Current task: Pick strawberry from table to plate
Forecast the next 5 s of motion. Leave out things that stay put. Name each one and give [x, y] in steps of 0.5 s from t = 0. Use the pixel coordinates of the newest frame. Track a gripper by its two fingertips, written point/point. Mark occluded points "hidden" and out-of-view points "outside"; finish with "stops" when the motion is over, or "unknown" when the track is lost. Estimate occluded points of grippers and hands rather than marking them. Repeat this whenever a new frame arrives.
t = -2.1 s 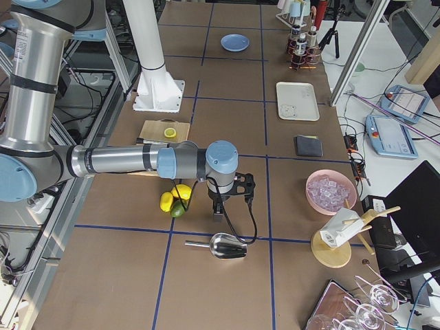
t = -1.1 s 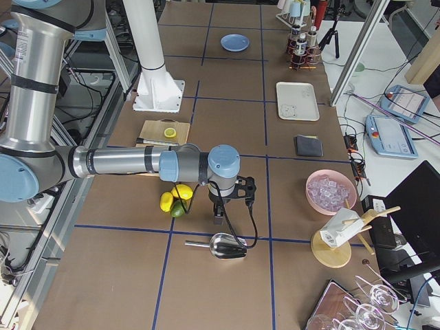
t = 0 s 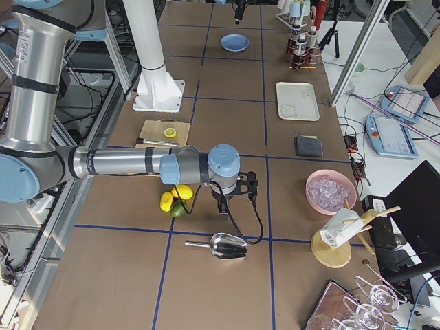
blue plate: [234, 43] [234, 43] [235, 43] [236, 43] [238, 44] [237, 58] [236, 77] [235, 95] stops
left gripper: [223, 220]/[223, 214] [225, 217]/[224, 211] [226, 215]/[225, 209] [226, 213]/[225, 208] [226, 212]/[225, 207] [226, 212]/[225, 206] [227, 212]/[225, 206] [227, 212]/[225, 206] [226, 209]/[225, 203] [224, 201]/[224, 195] [221, 183]/[222, 178]
right gripper: [236, 24]/[236, 21] [236, 30]/[236, 28] [236, 34]/[236, 32] [238, 36]/[238, 33] [239, 37]/[239, 35] [238, 51]/[238, 49] [236, 69]/[236, 66] [234, 86]/[234, 83] [234, 86]/[234, 83] [234, 84]/[234, 80] [235, 77]/[235, 73]

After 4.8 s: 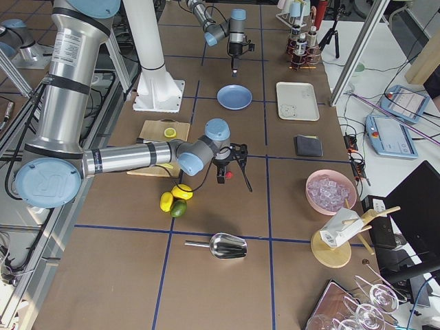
red strawberry: [229, 175] [229, 175] [229, 175] [229, 175] [230, 155] [230, 116] [230, 89] [231, 92] [231, 95] hidden hidden
left gripper: [221, 184]/[221, 178] [223, 182]/[223, 177] [224, 181]/[225, 176] [226, 180]/[226, 175] [228, 159]/[227, 155] [229, 120]/[226, 116] [229, 92]/[226, 89] [230, 95]/[227, 92] [231, 98]/[228, 95] [233, 111]/[230, 108] [235, 133]/[234, 129]
right gripper: [234, 77]/[234, 73] [235, 77]/[235, 73] [235, 77]/[235, 73] [235, 77]/[235, 73] [235, 74]/[235, 70] [233, 62]/[233, 59] [232, 54]/[232, 50] [233, 55]/[233, 51] [233, 55]/[233, 52] [235, 50]/[235, 47] [238, 40]/[238, 37]

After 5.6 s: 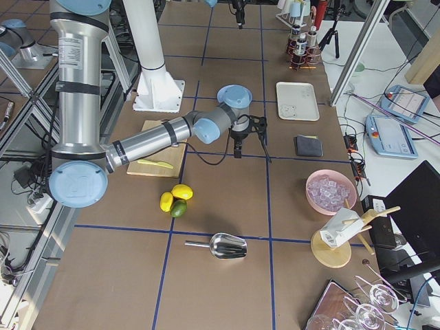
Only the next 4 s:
left gripper: [237, 158]/[238, 153] [241, 189]/[241, 184] [237, 215]/[237, 209] [235, 225]/[234, 219] stops
right gripper: [241, 29]/[241, 26] [239, 19]/[239, 16] outside outside outside outside outside outside outside

